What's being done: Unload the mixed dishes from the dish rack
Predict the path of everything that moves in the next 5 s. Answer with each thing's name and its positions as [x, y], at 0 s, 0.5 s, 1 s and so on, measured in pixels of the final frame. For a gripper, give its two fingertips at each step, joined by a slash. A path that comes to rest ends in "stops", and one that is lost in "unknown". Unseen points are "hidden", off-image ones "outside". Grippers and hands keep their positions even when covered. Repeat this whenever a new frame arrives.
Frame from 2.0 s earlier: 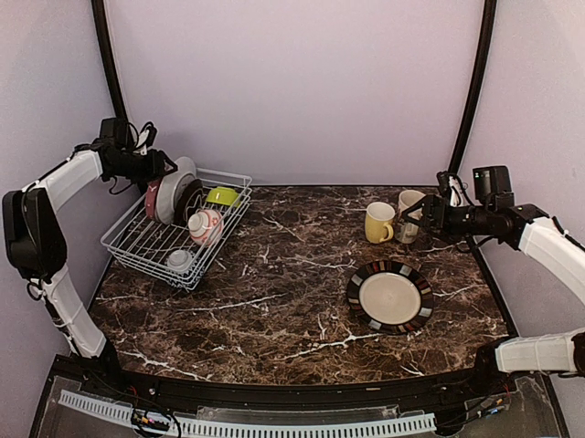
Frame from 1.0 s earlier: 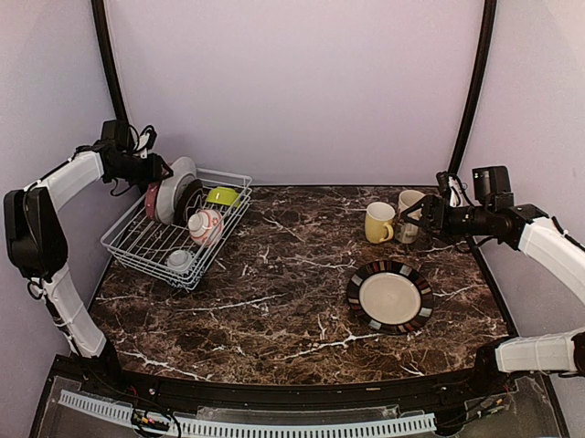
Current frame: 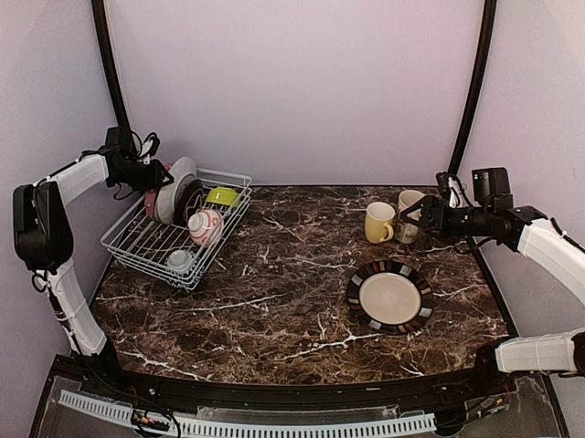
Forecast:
red plate with teal flower: [176, 191] [176, 190] [176, 191] [173, 191] [167, 188] [177, 171] [223, 171] [266, 215] [284, 218] [282, 223] [294, 228]
small white bowl: [180, 261] [183, 261] [187, 263] [193, 266] [195, 266] [195, 266] [195, 266] [195, 266] hidden hidden hidden
robot's left gripper: [169, 182]/[174, 181] [173, 183]/[176, 182] [173, 182]/[176, 182] [169, 176]/[171, 176] [163, 168]/[165, 168] [175, 152]/[176, 152] [230, 158]/[231, 159] [268, 231]/[269, 233] [286, 242]/[287, 245] [291, 251]/[292, 254] [292, 242]/[296, 261]
robot's right gripper: [401, 215]/[421, 228] [401, 217]/[421, 230] [402, 214]/[422, 227] [402, 210]/[424, 222] [403, 207]/[426, 219] [403, 200]/[426, 212] [375, 201]/[399, 213] [333, 197]/[358, 217] [310, 205]/[328, 224] [303, 222]/[310, 230] [315, 227]/[316, 228]

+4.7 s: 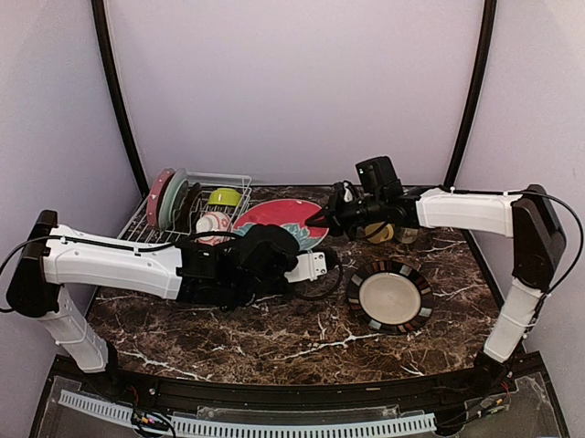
red plate with teal flower: [281, 225] [307, 230] [369, 266] [393, 288] [393, 294] stops
robot's left gripper: [291, 249]/[291, 252] [292, 233]/[303, 269] [241, 169]/[267, 192] [222, 160]/[250, 175] [220, 161]/[248, 174] [220, 161]/[248, 175] [220, 161]/[248, 174] [217, 158]/[245, 172] [207, 155]/[238, 168] [169, 158]/[198, 160] [157, 169]/[175, 166]
robot's right gripper: [307, 224]/[308, 226] [330, 228]/[331, 230] [396, 256]/[398, 258] [420, 281]/[421, 283] [419, 287]/[420, 288] [418, 287]/[423, 293] [410, 280]/[428, 294] [415, 278]/[440, 294] [413, 276]/[437, 293] [414, 252]/[440, 266] [417, 235]/[443, 249]

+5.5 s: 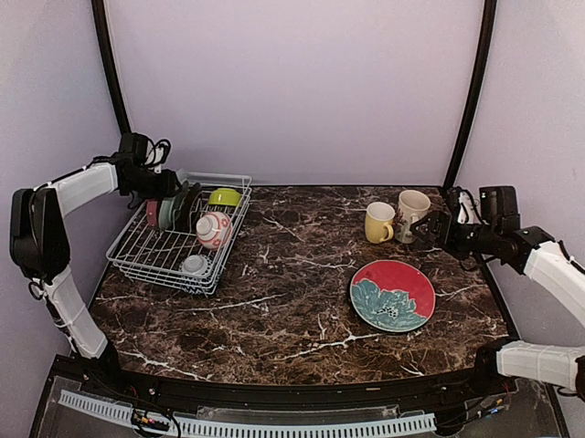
pale green flower plate: [173, 199] [172, 199] [171, 196] [170, 185] [208, 177] [281, 227] [292, 252] [297, 244] [330, 245] [376, 268] [391, 288]
robot's left gripper: [167, 191]/[181, 189] [174, 196]/[178, 196] [171, 193]/[175, 194] [161, 177]/[165, 177] [204, 172]/[208, 173] [274, 240]/[276, 246] [289, 268]/[289, 273] [292, 262]/[292, 267] [295, 244]/[305, 283] [232, 179]/[263, 204] [205, 169]/[239, 181]
robot's right gripper: [411, 228]/[435, 241] [411, 233]/[433, 246] [410, 234]/[433, 247] [408, 230]/[431, 244] [404, 221]/[426, 237] [359, 217]/[380, 234] [321, 230]/[341, 247] [314, 244]/[317, 248] [350, 239]/[352, 241] [408, 264]/[411, 267] [412, 282]/[414, 284]

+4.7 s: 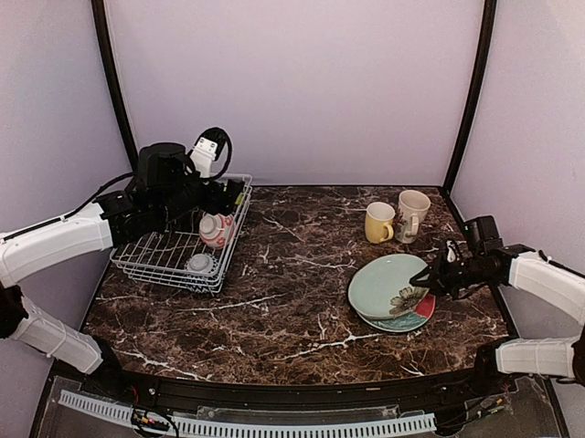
pale green flower plate: [389, 287] [392, 290] [396, 296] stops
pink polka-dot plate: [165, 199] [165, 199] [165, 199] [165, 199] [165, 199] [165, 199] [165, 199] [165, 200] [164, 200] [157, 198] [163, 178]
robot's left gripper: [210, 169]/[244, 185] [204, 169]/[237, 180] [186, 168]/[218, 173] [142, 168]/[172, 163] [115, 182]/[141, 171] [137, 187]/[157, 180] [156, 190]/[167, 186] [162, 189]/[167, 188] [162, 188]/[167, 187] [155, 185]/[159, 183] [152, 169]/[157, 168]
robot's right gripper: [412, 281]/[414, 283] [410, 280]/[416, 287] [407, 281]/[425, 300] [412, 276]/[435, 296] [416, 276]/[441, 295] [416, 268]/[440, 287] [414, 261]/[437, 280] [413, 256]/[436, 275] [412, 250]/[435, 269] [413, 249]/[435, 268] [414, 243]/[436, 263]

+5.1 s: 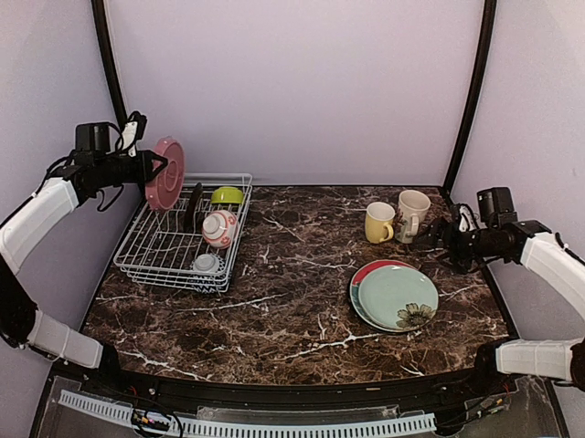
pink polka-dot plate: [165, 173] [232, 197] [279, 243] [277, 240] [289, 239] [340, 244] [382, 261] [388, 279] [395, 291] [402, 295] [402, 296]
robot's left gripper: [162, 162]/[167, 162] [226, 188]/[231, 193] [280, 261]/[281, 270] [286, 258]/[288, 266] [291, 250]/[295, 273] [267, 212]/[287, 250] [212, 173]/[248, 196] [213, 177]/[249, 198] [211, 177]/[247, 196] [180, 167]/[216, 175] [169, 183]/[196, 184]
robot's right gripper: [415, 239]/[437, 259] [389, 216]/[412, 234] [324, 216]/[349, 233] [297, 242]/[313, 253] [312, 234]/[316, 238] [361, 239]/[365, 242] [408, 256]/[412, 260] [415, 279]/[419, 283] [412, 285]/[425, 296] [411, 285]/[435, 303] [421, 276]/[449, 292]

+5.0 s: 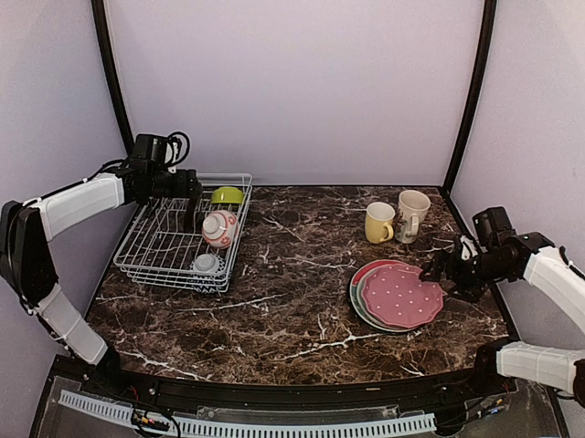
small dark red floral plate: [193, 208] [193, 208] [192, 208] [190, 206] [178, 183] [204, 178] [257, 215] [294, 250] [304, 246] [336, 241] [374, 261]
robot's left gripper: [169, 183]/[196, 184] [180, 202]/[197, 199] [193, 205]/[199, 204] [191, 200]/[193, 200] [177, 178]/[179, 177] [206, 178]/[209, 179] [271, 234]/[273, 238] [293, 266]/[293, 270] [298, 266]/[298, 270] [289, 234]/[303, 272] [218, 173]/[253, 196]
robot's right gripper: [421, 276]/[449, 293] [417, 258]/[442, 277] [411, 245]/[433, 266] [420, 210]/[446, 228] [419, 207]/[443, 226] [404, 203]/[425, 224] [364, 216]/[385, 234] [318, 232]/[338, 248] [312, 241]/[314, 243] [350, 233]/[352, 235] [394, 255]/[396, 257]

